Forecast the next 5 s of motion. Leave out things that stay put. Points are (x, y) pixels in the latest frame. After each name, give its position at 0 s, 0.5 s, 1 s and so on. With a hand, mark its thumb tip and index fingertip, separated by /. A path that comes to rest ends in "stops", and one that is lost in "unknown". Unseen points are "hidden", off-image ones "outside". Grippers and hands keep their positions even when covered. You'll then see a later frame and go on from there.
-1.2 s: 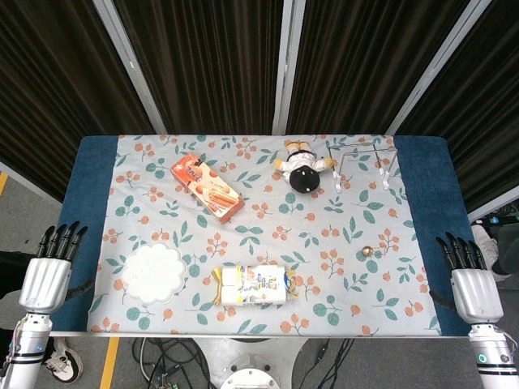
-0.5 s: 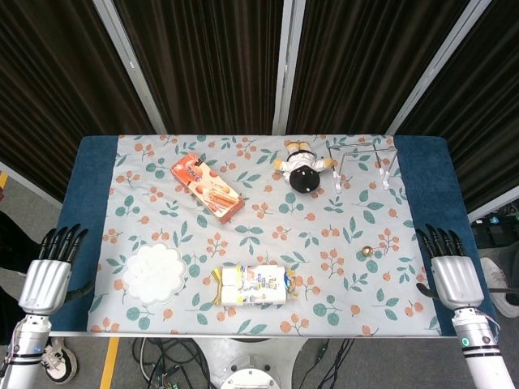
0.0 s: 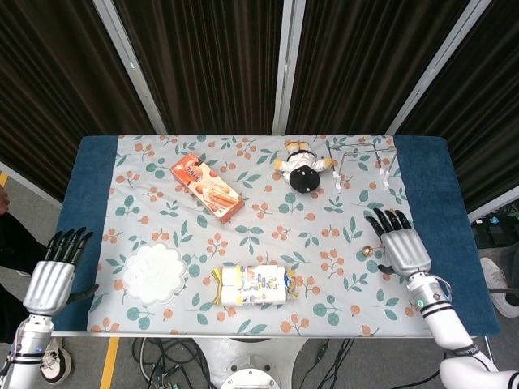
small golden bell: (367, 251) (367, 251) (367, 251) (367, 251) (367, 251) (367, 251) (367, 251) (367, 252) (362, 243) (358, 236) (359, 236)
right robot hand: (378, 266)/(366, 216) (372, 262)/(362, 227) (370, 258)/(362, 232) (369, 254)/(363, 237) (369, 252)/(365, 242) (369, 251)/(367, 246) (370, 251)/(368, 247) (370, 251)/(369, 247) (367, 243)/(365, 239) (363, 236)/(362, 233) (365, 235)/(363, 232)

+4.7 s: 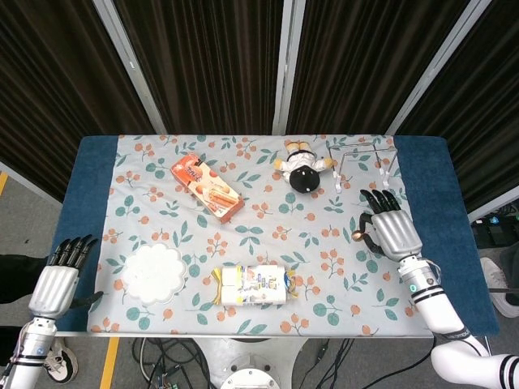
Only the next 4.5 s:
small golden bell: (357, 236) (360, 236) (364, 232) (360, 232) (366, 232) (367, 244) (364, 247) (363, 252) stops
right robot hand: (362, 235)/(362, 232) (366, 236)/(365, 232) (370, 232)/(369, 228) (367, 232)/(365, 229) (373, 232)/(371, 229) (370, 244)/(368, 241) (366, 247)/(364, 243) (365, 250)/(363, 246) (364, 253)/(361, 247) (373, 259)/(367, 243)

